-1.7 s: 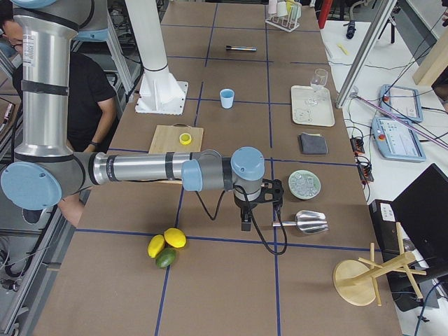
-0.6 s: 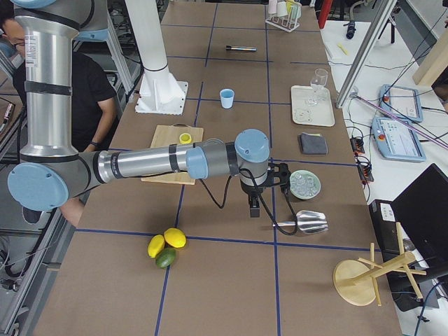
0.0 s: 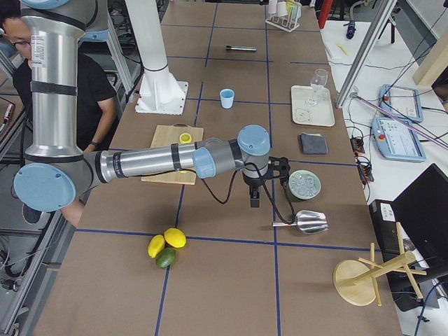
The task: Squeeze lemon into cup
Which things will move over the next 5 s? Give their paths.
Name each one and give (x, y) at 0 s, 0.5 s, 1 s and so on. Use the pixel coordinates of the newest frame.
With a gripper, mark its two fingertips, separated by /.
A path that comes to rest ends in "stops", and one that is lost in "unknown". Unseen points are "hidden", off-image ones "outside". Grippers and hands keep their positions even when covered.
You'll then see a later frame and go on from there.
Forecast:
robot's left gripper: outside/(260, 4) (261, 11)/(260, 17) (260, 15)/(259, 21) stops
robot's right gripper: (255, 181)/(255, 203) (253, 152)/(252, 172) (235, 128)/(231, 145) (209, 121)/(205, 135) (194, 124)/(191, 137) (188, 128)/(184, 141) (186, 133)/(182, 146) (185, 133)/(182, 146) (185, 134)/(182, 145) (185, 134)/(183, 143) (185, 132)/(183, 141)

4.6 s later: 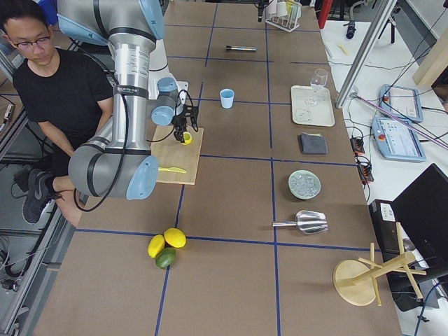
yellow lemon slice: (187, 137) (191, 131) (195, 125) (199, 119) (213, 106) (227, 93) (232, 86) (228, 87) hidden hidden hidden
robot's left gripper: (260, 15)/(259, 21) (260, 15)/(259, 21) (260, 15)/(259, 21) (260, 16)/(259, 21) (260, 16)/(259, 22) (260, 17)/(260, 23) (260, 17)/(260, 23) (260, 17)/(260, 23) (260, 17)/(260, 23) (260, 18)/(260, 24) (254, 31)/(253, 36)
robot's right gripper: (185, 134)/(183, 142) (185, 132)/(183, 140) (186, 127)/(184, 133) (197, 115)/(194, 122) (217, 91)/(214, 97) (231, 82)/(229, 87) (231, 83)/(229, 88) (226, 85)/(223, 90) (227, 80)/(222, 90) (230, 79)/(225, 90) (238, 89)/(234, 101)

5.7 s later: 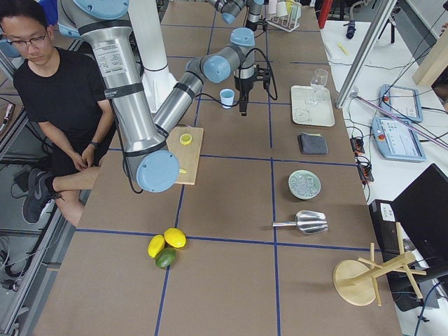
steel muddler with black tip: (241, 48) (241, 48) (242, 47) (247, 44) (252, 40) (258, 38) (260, 43) (257, 46) (252, 51) (243, 62) (239, 69)
robot's left gripper: (246, 42)/(246, 48) (246, 43)/(246, 50) (246, 45)/(246, 51) (246, 48)/(246, 50) (251, 42)/(251, 44) (263, 34)/(262, 36) (264, 41)/(263, 43) (266, 42)/(264, 43) (257, 44)/(255, 45) (246, 57)/(243, 59) (241, 65)/(238, 67)
robot's right gripper: (246, 101)/(244, 115) (245, 108)/(243, 124) (246, 108)/(244, 124) (246, 108)/(245, 124) (247, 109)/(245, 125) (248, 109)/(245, 126) (249, 117)/(246, 134) (247, 146)/(246, 165) (245, 172)/(246, 194) (244, 179)/(245, 201) (243, 178)/(244, 201)

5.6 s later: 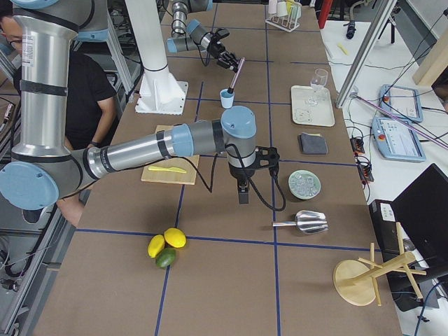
steel muddler with black tip: (236, 76) (235, 79) (234, 82) (234, 81) (241, 70) (247, 59) (244, 50) (237, 41) (232, 36) (235, 39) (237, 42)
robot's left gripper: (241, 70)/(238, 72) (238, 75)/(236, 77) (238, 79)/(235, 81) (238, 77)/(235, 79) (241, 60)/(238, 62) (252, 51)/(249, 53) (250, 46)/(247, 48) (239, 41)/(237, 41) (238, 35)/(238, 35) (238, 38)/(237, 40) (241, 40)/(240, 42)
robot's right gripper: (244, 179)/(245, 201) (244, 179)/(245, 202) (244, 178)/(244, 201) (244, 178)/(244, 202) (243, 178)/(243, 201) (242, 178)/(242, 201) (242, 176)/(242, 200) (242, 176)/(242, 200) (241, 177)/(240, 200) (238, 180)/(238, 204) (237, 181)/(236, 205)

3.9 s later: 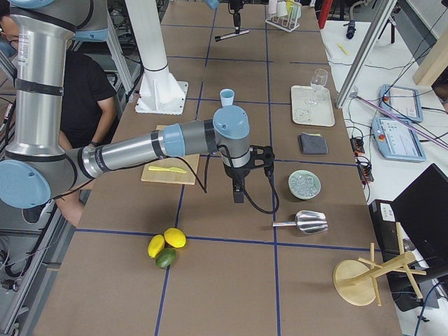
steel muddler with black tip: (232, 35) (234, 38) (237, 41) (239, 44) (241, 46) (241, 47) stops
robot's left gripper: (238, 34)/(237, 34) (238, 38)/(237, 39) (240, 39)/(239, 41) (244, 43)/(244, 45) (246, 45)/(246, 47) (245, 46)/(245, 48) (244, 45)/(244, 50) (248, 40)/(248, 48) (262, 24)/(261, 31) (262, 7)/(261, 14) outside/(254, 2)
robot's right gripper: (241, 177)/(241, 200) (239, 179)/(239, 203) (237, 181)/(236, 205) (237, 181)/(236, 205) (237, 180)/(236, 204) (237, 180)/(236, 203) (238, 179)/(237, 203) (236, 184)/(234, 208) (237, 201)/(234, 225) (242, 219)/(240, 244) (241, 221)/(239, 246)

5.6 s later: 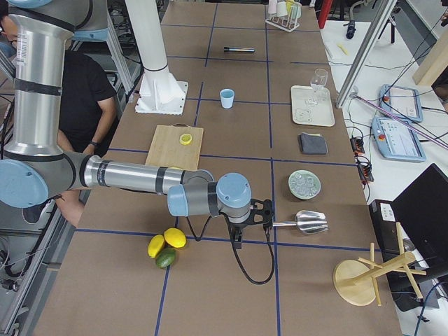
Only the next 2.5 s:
robot's right gripper: (240, 217)/(239, 242) (240, 215)/(238, 240) (243, 210)/(241, 236) stops

